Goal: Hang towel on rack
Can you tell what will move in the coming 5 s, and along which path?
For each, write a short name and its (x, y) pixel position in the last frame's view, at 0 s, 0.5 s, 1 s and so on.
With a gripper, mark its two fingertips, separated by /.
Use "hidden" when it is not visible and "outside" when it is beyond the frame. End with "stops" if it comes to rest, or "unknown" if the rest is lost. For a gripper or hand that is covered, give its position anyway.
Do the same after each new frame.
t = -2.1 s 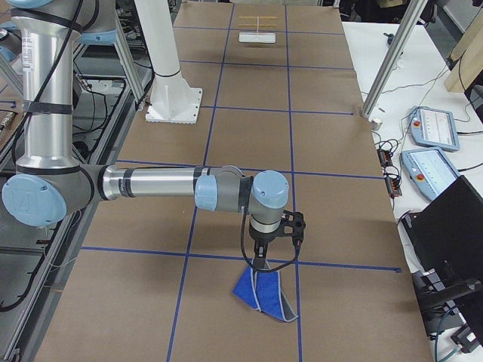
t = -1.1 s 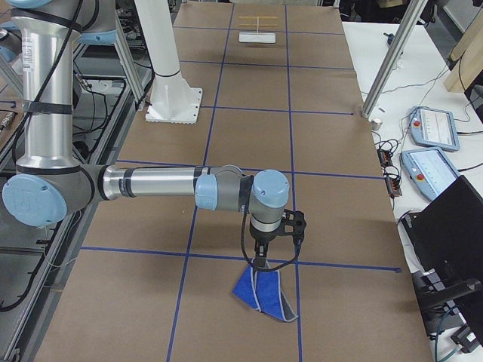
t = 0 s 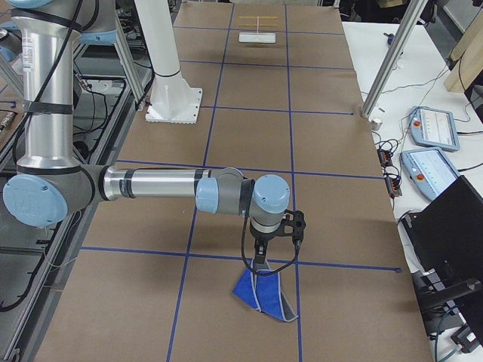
robot's right gripper: (262, 230)/(260, 257) (262, 230)/(260, 257) (263, 231)/(261, 258) (261, 232)/(261, 259) (260, 239)/(260, 266) (257, 247)/(258, 274) (256, 252)/(257, 279) (255, 276)/(258, 305) (252, 282)/(255, 310) stops

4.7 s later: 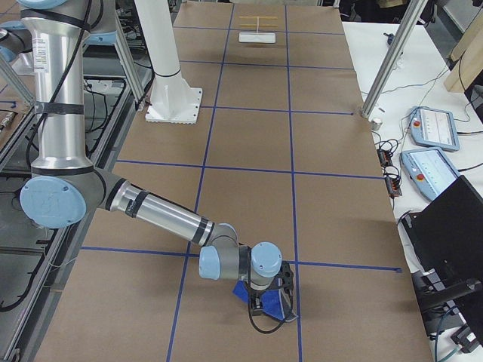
blue towel: (265, 291) (265, 291) (265, 291) (265, 293) (271, 285) (277, 277) (285, 225) (288, 167) (281, 133) (274, 102) (265, 90)
robot's left gripper: outside outside outside outside outside outside outside/(285, 3) (288, 15)/(295, 19) (288, 29)/(299, 31) (281, 42)/(294, 44) (273, 55)/(285, 58)
robot's right gripper: (250, 280)/(254, 308) (251, 284)/(254, 311) (253, 285)/(256, 308) (255, 294)/(255, 296) (267, 280)/(267, 281) (283, 252)/(283, 253) (300, 194)/(300, 195) (302, 139)/(302, 140) (295, 100)/(295, 101) (278, 71)/(278, 71) (264, 59)/(264, 59)

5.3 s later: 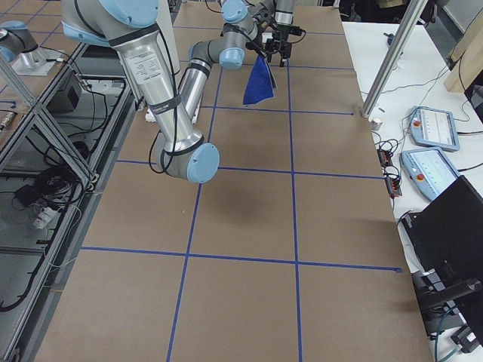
blue towel: (260, 83) (258, 83) (256, 82) (254, 82) (254, 82) (254, 83) (255, 83) (261, 82) (267, 74) (272, 65) (275, 52)
robot's left gripper: (269, 64)/(281, 68) (269, 69)/(281, 74) (265, 75)/(277, 80) (262, 79)/(272, 84) (264, 82)/(268, 85) (266, 84)/(266, 84) (266, 83)/(266, 83) (270, 76)/(270, 76) (273, 68)/(273, 68) (278, 58)/(278, 58) (285, 44)/(285, 44)
robot's right gripper: (263, 56)/(263, 56) (260, 55)/(260, 56) (257, 55)/(258, 55) (257, 55)/(257, 55) (257, 55)/(257, 56) (257, 55)/(257, 56) (256, 56)/(257, 56) (256, 57)/(257, 57) (257, 59)/(257, 59) (256, 57)/(259, 61) (256, 53)/(266, 66)

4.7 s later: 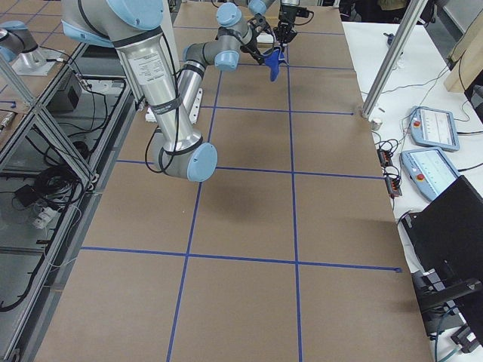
blue towel: (275, 62) (276, 45) (276, 28) (274, 18) (267, 14) (261, 10) (257, 11) (254, 15) (253, 18) (258, 18) (259, 19)
robot's left gripper: (281, 53)/(281, 53) (286, 33)/(286, 33) (282, 18)/(282, 18) (273, 8)/(273, 8) outside outside outside (253, 2)/(253, 2) (255, 7)/(255, 6) (260, 7)/(260, 7) (264, 7)/(264, 7)
robot's right gripper: (255, 54)/(262, 63) (261, 56)/(271, 70) (272, 62)/(281, 77) (283, 75)/(292, 89) (301, 107)/(314, 119) (306, 117)/(318, 131) stops

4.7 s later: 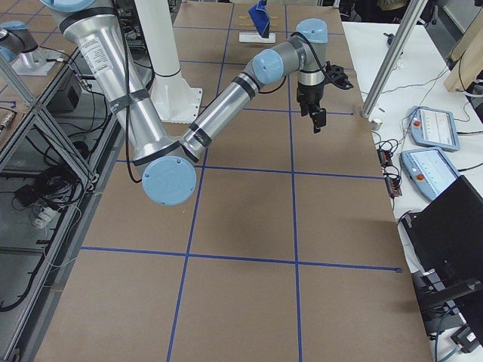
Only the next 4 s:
robot's left gripper: (263, 7)/(263, 7) (263, 7)/(263, 7) (260, 8)/(260, 8) (260, 9)/(260, 9) (262, 10)/(261, 10) (267, 7)/(261, 7) outside outside outside
robot's right gripper: (305, 116)/(317, 132) (304, 116)/(316, 131) (304, 115)/(316, 131) (304, 115)/(315, 131) (304, 115)/(315, 131) (304, 116)/(316, 132) (312, 126)/(323, 144) (316, 173)/(325, 196) (287, 225)/(291, 252)

